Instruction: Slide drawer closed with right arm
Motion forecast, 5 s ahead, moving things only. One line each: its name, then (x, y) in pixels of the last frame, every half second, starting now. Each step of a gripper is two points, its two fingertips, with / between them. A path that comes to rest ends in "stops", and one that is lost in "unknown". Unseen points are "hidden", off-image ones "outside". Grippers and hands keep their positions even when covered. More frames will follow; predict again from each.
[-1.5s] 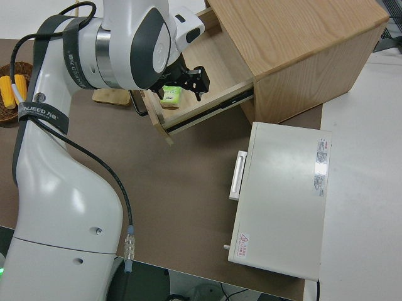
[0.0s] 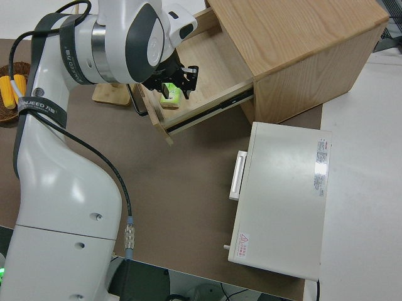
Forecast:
black robot gripper: (166, 98)/(187, 98) (161, 96)/(176, 97) (156, 95)/(165, 95) (149, 94)/(153, 94) (121, 96)/(125, 95) (93, 98)/(97, 96) (93, 102)/(96, 99) (107, 106)/(110, 104) (115, 106)/(118, 104) (121, 102)/(125, 100) (134, 98)/(138, 96)

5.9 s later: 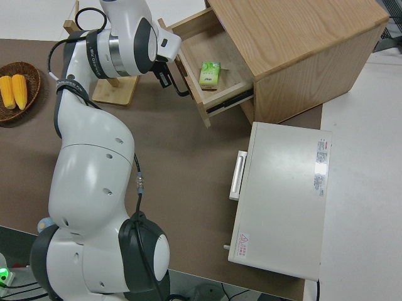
wooden drawer with black handle: (210, 65) (217, 62) (224, 59) (229, 56) (232, 55) stops
green tissue pack: (210, 75) (223, 69) (234, 64) hidden hidden hidden hidden hidden hidden hidden hidden
black robot gripper: (166, 87)/(170, 85) (181, 86)/(186, 84) (196, 85)/(201, 82) (209, 83)/(214, 80) (216, 81)/(221, 79) (219, 81)/(224, 78) (213, 80)/(218, 78) (203, 79)/(208, 77) (194, 80)/(199, 78) (190, 86)/(194, 85) (185, 91)/(189, 92)

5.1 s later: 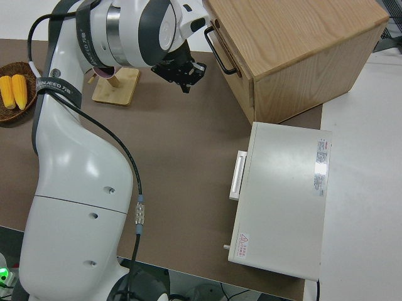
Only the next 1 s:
black robot gripper: (185, 92)/(188, 93) (183, 95)/(195, 96) (181, 97)/(202, 99)

